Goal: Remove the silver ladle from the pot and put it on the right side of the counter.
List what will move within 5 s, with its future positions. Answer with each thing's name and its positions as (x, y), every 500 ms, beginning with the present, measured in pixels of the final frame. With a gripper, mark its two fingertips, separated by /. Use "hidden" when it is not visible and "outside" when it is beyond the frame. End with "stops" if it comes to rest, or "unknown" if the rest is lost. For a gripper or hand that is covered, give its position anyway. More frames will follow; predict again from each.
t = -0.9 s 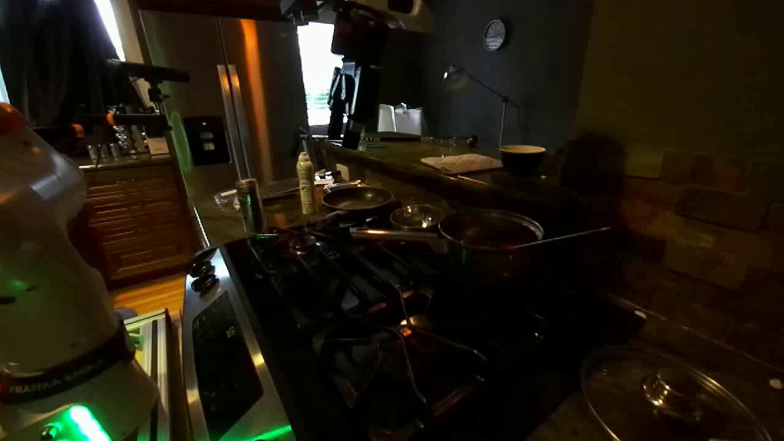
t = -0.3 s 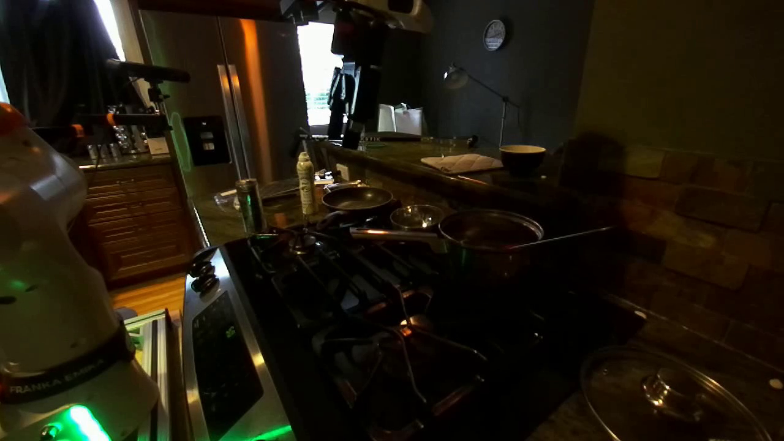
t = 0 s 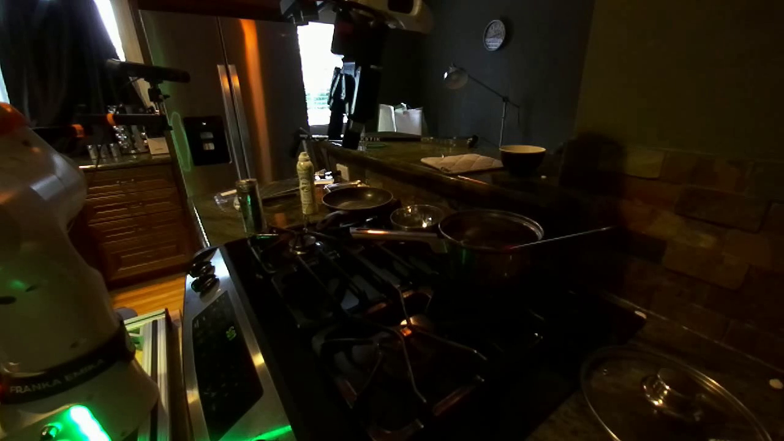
gripper: (350, 149)/(335, 139) (354, 149)/(340, 138) (390, 136)/(387, 126) (424, 128)/(435, 116) (425, 127)/(436, 116) (425, 127)/(436, 116) (424, 126)/(447, 118) (433, 153)/(472, 145) (458, 196)/(501, 188) (478, 223)/(517, 211) (484, 235)/(514, 225)

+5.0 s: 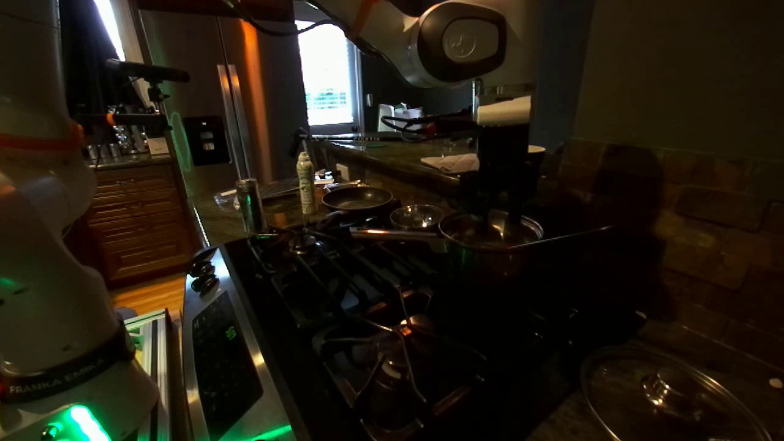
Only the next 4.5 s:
silver ladle: (529, 244) (529, 244) (531, 243) (533, 243) (537, 241) (534, 215) (540, 197) (555, 187) (573, 201) (582, 206)
gripper: (484, 235)/(514, 225) (490, 240)/(513, 231) (498, 249)/(518, 240) (506, 256)/(515, 252) (508, 254)/(512, 252) (501, 233)/(505, 231) (505, 207)/(509, 205) (522, 207)/(528, 206) (548, 216)/(557, 215) (575, 222)/(585, 222)

